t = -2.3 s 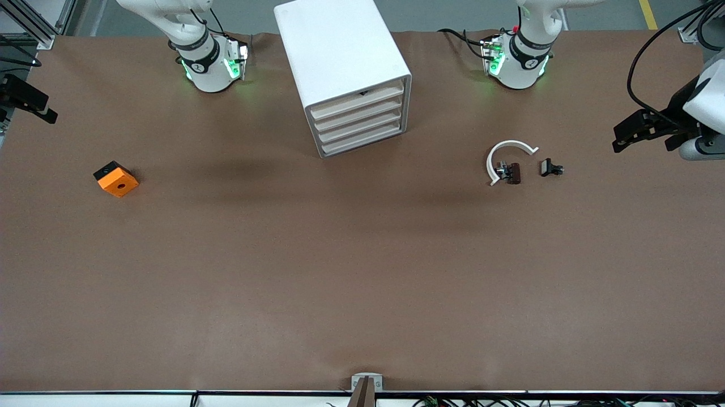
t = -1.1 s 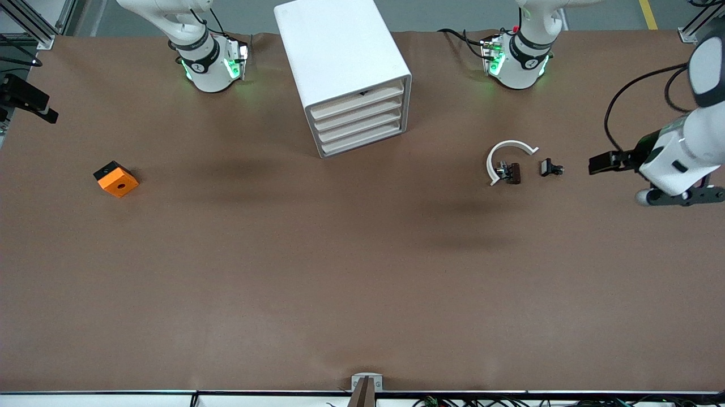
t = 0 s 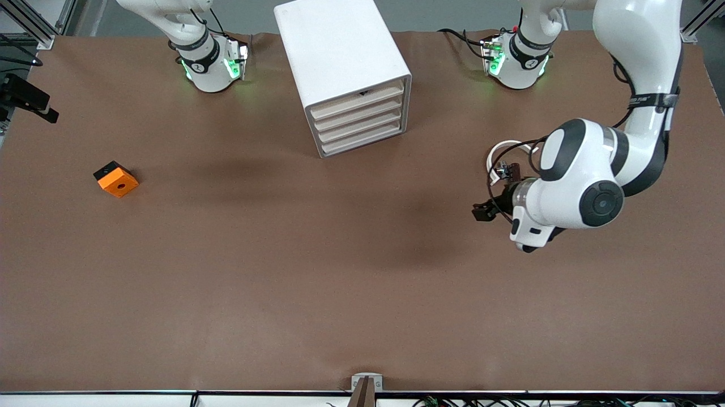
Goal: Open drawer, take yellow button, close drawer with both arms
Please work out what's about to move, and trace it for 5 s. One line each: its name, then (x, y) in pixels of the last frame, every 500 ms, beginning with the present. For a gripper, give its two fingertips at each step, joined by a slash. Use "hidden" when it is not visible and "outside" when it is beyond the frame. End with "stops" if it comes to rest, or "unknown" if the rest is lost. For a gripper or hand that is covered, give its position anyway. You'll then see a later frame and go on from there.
white drawer: (344, 64) (344, 64) (344, 64) (344, 64) (344, 64) (344, 64) (344, 64) (344, 64) (348, 75) (357, 96) (366, 116)
small dark switch block: hidden hidden hidden hidden hidden hidden hidden hidden (368, 97) (377, 111) (387, 130)
yellow-orange button with black stem: hidden hidden hidden hidden hidden hidden hidden hidden (378, 87) (388, 98) (399, 115)
robot's left gripper: (476, 207)/(505, 189) (439, 190)/(455, 159) (417, 158)/(424, 129) (402, 131)/(405, 108) (397, 119)/(400, 101) (387, 108)/(389, 92) (388, 95)/(389, 83) (387, 85)/(387, 83) (390, 89)/(390, 87) (404, 113)/(404, 111) (413, 128)/(413, 126)
robot's right gripper: (8, 116)/(55, 118) (8, 116)/(56, 118) (8, 116)/(55, 118) (9, 116)/(56, 118) (9, 116)/(56, 118) (7, 116)/(55, 118) (3, 117)/(51, 120) (32, 148)/(75, 151) (40, 177)/(81, 180) (96, 172)/(132, 186) (232, 131)/(266, 152)

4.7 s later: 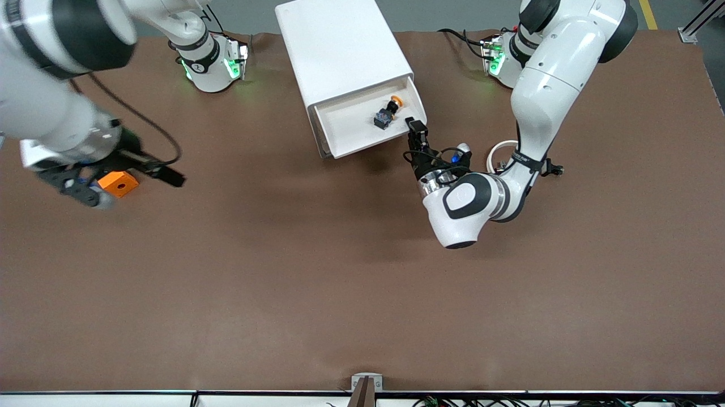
white drawer: (361, 105) (369, 122) (370, 128) stops
small dark switch block: (383, 119) (390, 137) (391, 142) (390, 143) (389, 145) stops
yellow-orange button with black stem: (394, 104) (402, 121) (402, 128) (401, 129) hidden hidden hidden hidden hidden hidden hidden
robot's left gripper: (408, 119)/(408, 117) (418, 135)/(418, 132) (423, 140)/(424, 136) (424, 150)/(427, 132) (426, 162)/(439, 136) (437, 201)/(457, 174) (443, 239)/(466, 215) (446, 245)/(474, 227) (440, 249)/(470, 232) (446, 257)/(475, 239) (446, 256)/(475, 239)
robot's right gripper: (149, 162)/(183, 181) (269, 116)/(301, 137) (319, 101)/(350, 121) (365, 105)/(396, 122) (380, 122)/(409, 139) (382, 132)/(410, 149) (382, 133)/(410, 150) (379, 138)/(406, 155) (378, 139)/(405, 157) (380, 140)/(404, 155) (386, 145)/(399, 153)

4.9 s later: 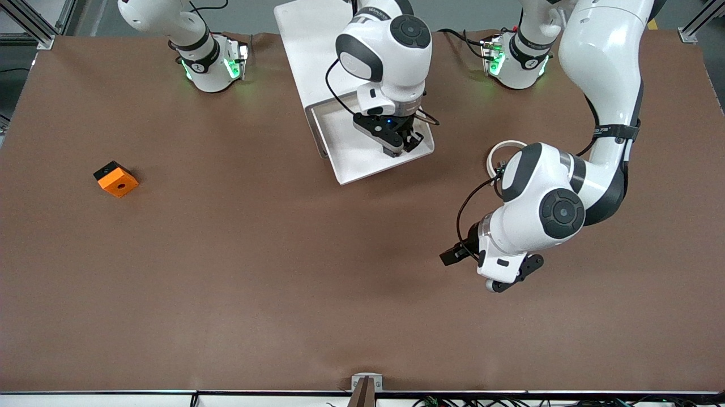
robot's left gripper: (446, 256)/(475, 239) (445, 256)/(475, 239) (440, 247)/(470, 231) (432, 240)/(463, 224) (432, 239)/(463, 224) (432, 239)/(463, 224) (431, 239)/(462, 224) (431, 238)/(462, 223) (431, 238)/(462, 223) (419, 232)/(451, 218) (401, 221)/(434, 209)
robot's right gripper: (386, 145)/(399, 153) (374, 153)/(387, 161) (282, 166)/(298, 173) (251, 192)/(267, 198) (211, 228)/(226, 232) (207, 228)/(222, 232) (207, 229)/(221, 233) (176, 239)/(190, 240) (121, 244)/(135, 245) (126, 253)/(139, 254) (132, 256)/(144, 257)

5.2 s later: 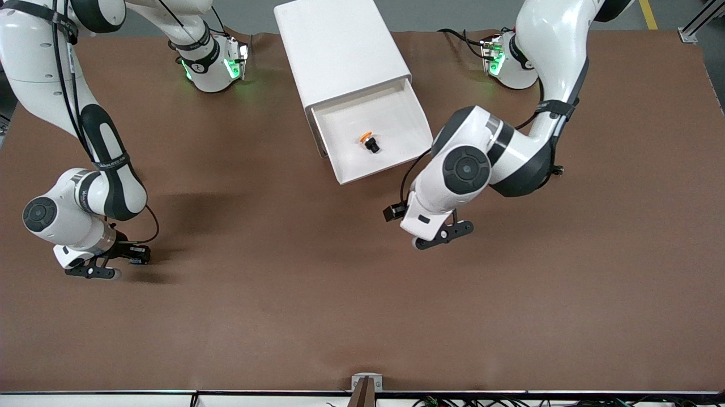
white drawer: (370, 128) (370, 128) (369, 124) (361, 104) (354, 87) (347, 72) (344, 64) stops
robot's left gripper: (393, 215)/(426, 204) (369, 195)/(402, 184) (363, 180)/(395, 171) (352, 158)/(383, 148) (342, 138)/(373, 127) (336, 127)/(366, 117) (331, 119)/(360, 108) (337, 135)/(366, 121) (391, 200)/(422, 182) (484, 196)/(524, 181) (578, 142)/(626, 138)
robot's right gripper: (132, 256)/(145, 257) (123, 255)/(151, 257) (108, 246)/(139, 249) (79, 214)/(113, 219) (43, 181)/(81, 187) (59, 182)/(103, 184) (56, 179)/(100, 181) (35, 172)/(82, 174) (28, 152)/(78, 153) (36, 131)/(85, 134) (44, 114)/(90, 118)

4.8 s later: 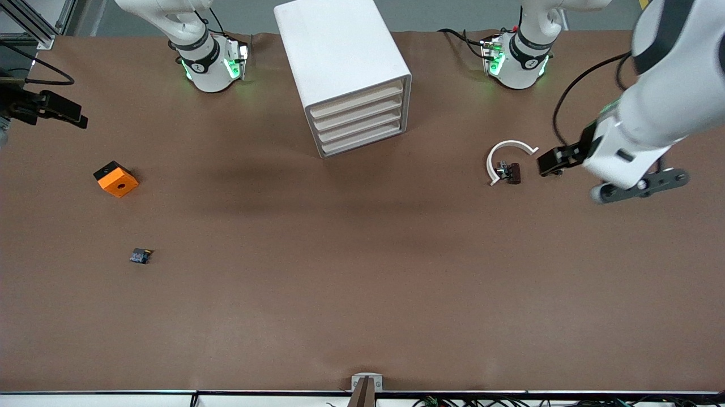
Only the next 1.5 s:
robot's left gripper: (543, 170)/(588, 160) (607, 123)/(655, 121) (603, 128)/(648, 127) (615, 118)/(662, 116)
robot's right gripper: (39, 120)/(85, 123) (47, 114)/(92, 117) (34, 111)/(81, 114) (68, 99)/(116, 98)

